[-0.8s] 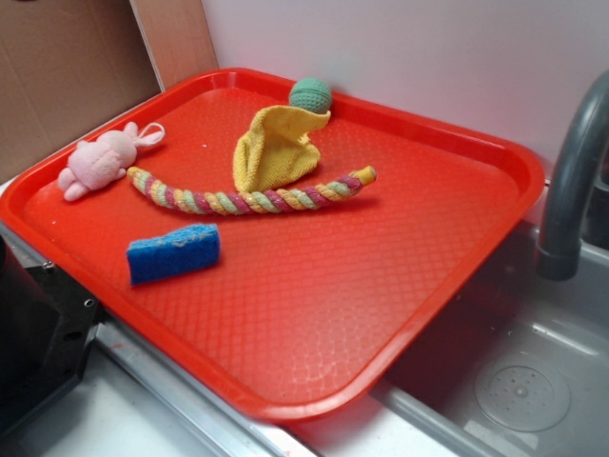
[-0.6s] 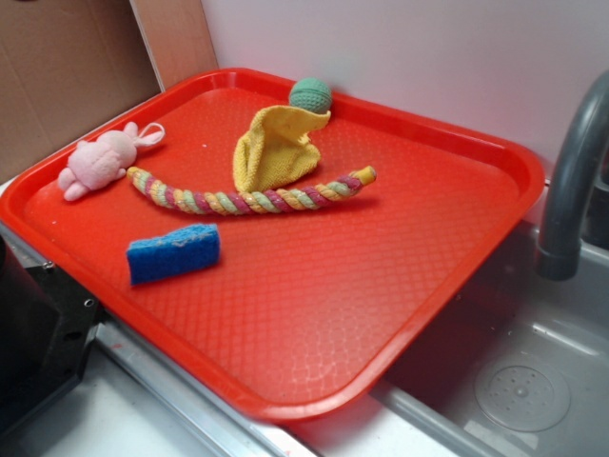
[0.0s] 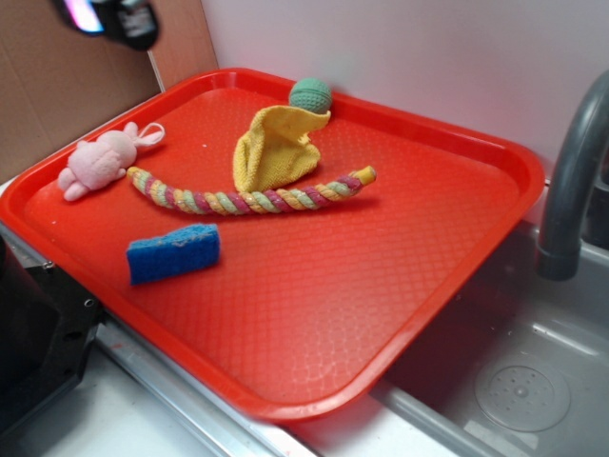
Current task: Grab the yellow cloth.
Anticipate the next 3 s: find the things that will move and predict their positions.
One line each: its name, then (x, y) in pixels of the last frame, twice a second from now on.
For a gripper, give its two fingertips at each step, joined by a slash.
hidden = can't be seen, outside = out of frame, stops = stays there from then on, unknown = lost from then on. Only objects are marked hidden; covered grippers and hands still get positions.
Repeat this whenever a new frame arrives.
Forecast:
yellow cloth: (276, 149) (276, 149) (278, 156) (243, 157) (218, 112) (201, 58) (190, 25)
robot's right gripper: (111, 39)/(151, 48) (194, 85)/(253, 86) (253, 156)/(309, 164) (240, 164)/(273, 174) (205, 66)/(221, 75) (206, 13)/(218, 24) (197, 11)/(211, 18)

